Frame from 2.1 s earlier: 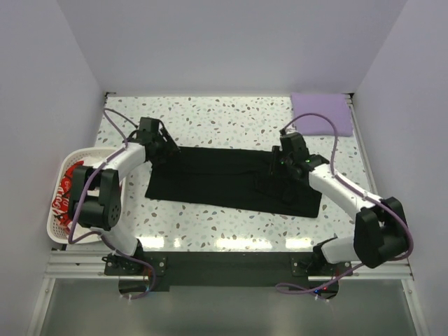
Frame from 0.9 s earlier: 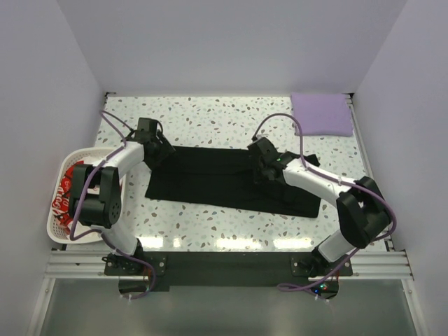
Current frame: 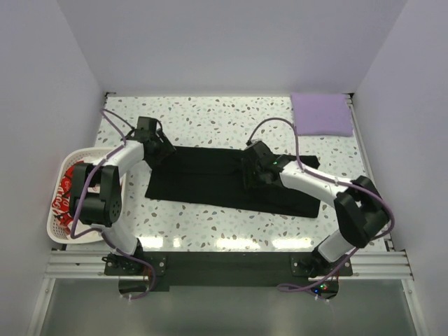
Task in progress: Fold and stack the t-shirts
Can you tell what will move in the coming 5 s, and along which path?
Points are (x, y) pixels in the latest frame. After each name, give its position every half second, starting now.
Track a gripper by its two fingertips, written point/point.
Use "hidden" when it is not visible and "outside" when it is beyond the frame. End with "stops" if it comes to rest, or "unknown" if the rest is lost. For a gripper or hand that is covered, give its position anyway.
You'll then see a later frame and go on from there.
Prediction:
black t-shirt: (234, 181) (234, 181) (232, 177) (227, 176) (223, 173) (226, 170) (227, 168) (224, 172) (223, 169) (226, 163) (229, 162)
robot's left gripper: (162, 162)/(174, 153) (181, 162)/(191, 158) (176, 175)/(185, 172) (178, 194)/(188, 191) (198, 208)/(208, 206) (224, 202)/(235, 199) (209, 213)/(220, 211) (194, 225)/(201, 225) (195, 225)/(202, 225) (213, 217)/(222, 218) (211, 207)/(223, 208)
robot's right gripper: (246, 184)/(258, 182) (274, 178)/(285, 182) (271, 177)/(282, 181) (259, 164)/(270, 167) (237, 142)/(248, 142) (230, 129)/(247, 123) (235, 123)/(255, 117) (240, 142)/(253, 141) (241, 137)/(248, 137) (240, 125)/(251, 123) (242, 114)/(258, 113)

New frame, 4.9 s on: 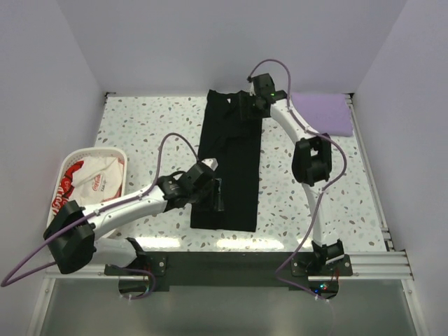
robot's left gripper: (211, 207)/(224, 208) (200, 213)/(210, 214) (188, 218)/(199, 218) (186, 221)/(197, 221) (193, 220)/(193, 220) (192, 223)/(192, 223) (187, 224)/(195, 223) (211, 215)/(217, 217) (217, 225)/(227, 229) (220, 229)/(222, 231) (220, 228)/(220, 228)
robot's right gripper: (242, 118)/(258, 116) (240, 144)/(251, 146) (246, 200)/(257, 198) (244, 219)/(256, 216) (249, 225)/(254, 223) (259, 226)/(259, 226) (253, 222)/(264, 220) (232, 161)/(240, 163) (225, 142)/(233, 145) (223, 137)/(230, 141) (222, 137)/(228, 141)

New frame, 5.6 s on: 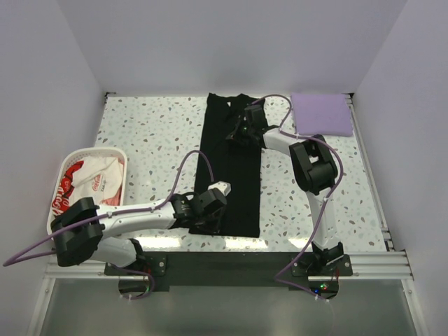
black t-shirt: (230, 166) (233, 167) (233, 167) (233, 167) (233, 167) (233, 167) (233, 167) (234, 170) (235, 168) (235, 156) (235, 147)
robot's left gripper: (219, 228)/(219, 228) (216, 230)/(216, 230) (213, 227)/(222, 230) (198, 210)/(205, 210) (187, 217)/(197, 216) (187, 224)/(196, 223) (191, 224)/(197, 223) (197, 226)/(198, 226) (201, 234)/(201, 234) (212, 190)/(212, 190) (215, 154)/(215, 154)
robot's right gripper: (227, 138)/(228, 139) (233, 140)/(234, 141) (231, 139)/(239, 142) (240, 140)/(247, 142) (261, 190)/(267, 191) (263, 230)/(269, 231) (257, 234)/(263, 236) (257, 235)/(258, 236) (265, 237)/(265, 237) (254, 184)/(255, 185) (254, 152)/(254, 152)

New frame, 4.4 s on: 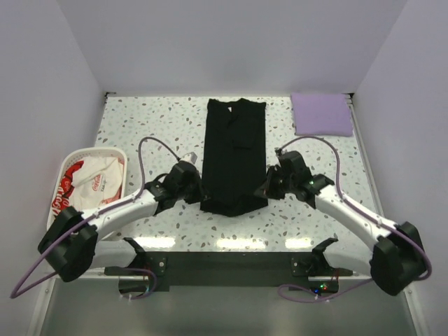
black t-shirt: (235, 158) (235, 147) (235, 144) (235, 142) stops
robot's left gripper: (210, 196)/(210, 196) (215, 156)/(215, 156) (212, 147)/(212, 147) (210, 147)/(210, 147) (203, 144)/(211, 139) (210, 138)/(210, 138) (233, 137)/(233, 137) (230, 138)/(230, 138) (226, 138)/(226, 138) (217, 139)/(217, 139) (208, 137)/(209, 137)
robot's right gripper: (255, 194)/(256, 194) (253, 153)/(254, 153) (260, 146)/(261, 146) (262, 145)/(262, 145) (262, 140)/(264, 141) (260, 135)/(265, 138) (237, 136)/(237, 136) (239, 138)/(239, 138) (246, 137)/(246, 137) stops

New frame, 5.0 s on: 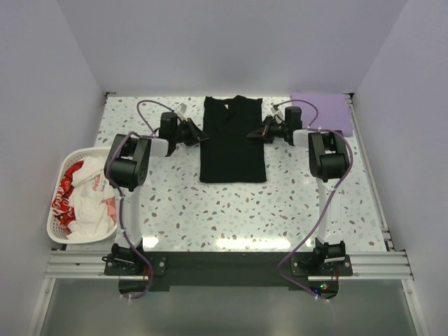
black t-shirt: (233, 140) (233, 140) (233, 140) (232, 141) (232, 141) (232, 141) (232, 142) (232, 144) (231, 147) (231, 152) (234, 168)
robot's left gripper: (208, 137)/(209, 137) (207, 137)/(209, 135) (211, 150)/(211, 150) (208, 178)/(208, 178) (200, 177)/(204, 175) (194, 188)/(200, 185) (197, 185)/(202, 182) (199, 183)/(203, 180) (202, 181)/(202, 181) (199, 192)/(199, 192) (197, 205)/(197, 204)
robot's right gripper: (248, 137)/(248, 137) (251, 133)/(251, 134) (255, 143)/(257, 145) (257, 178)/(260, 181) (261, 183)/(265, 186) (264, 183)/(270, 187) (263, 180)/(268, 184) (261, 179)/(266, 182) (262, 181)/(263, 182) (263, 191)/(263, 191) (270, 207)/(270, 207)

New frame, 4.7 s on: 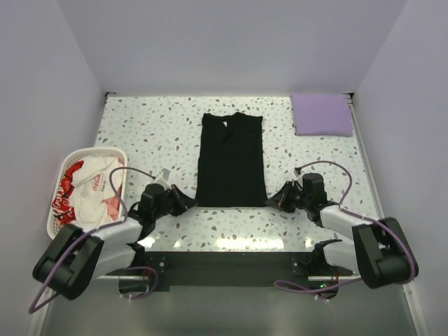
black t-shirt: (232, 161) (235, 172) (236, 166) (235, 155) (235, 145) (237, 137) (237, 130) (237, 126) (237, 126) (237, 132) (237, 155)
robot's left gripper: (196, 202)/(197, 202) (198, 209)/(198, 209) (204, 188)/(205, 188) (207, 147)/(207, 147) (213, 117)/(213, 117) (220, 114)/(220, 114) (213, 105)/(214, 105) (202, 102)/(207, 95) (217, 108)/(218, 107) (224, 131)/(224, 131) (222, 160)/(222, 160)
robot's right gripper: (266, 202)/(266, 202) (272, 212)/(272, 212) (271, 194)/(271, 194) (262, 150)/(262, 150) (261, 127)/(261, 127) (267, 126)/(267, 126) (270, 113)/(270, 113) (273, 99)/(279, 110) (245, 111)/(253, 117) (247, 131)/(256, 135) (249, 155)/(258, 158)

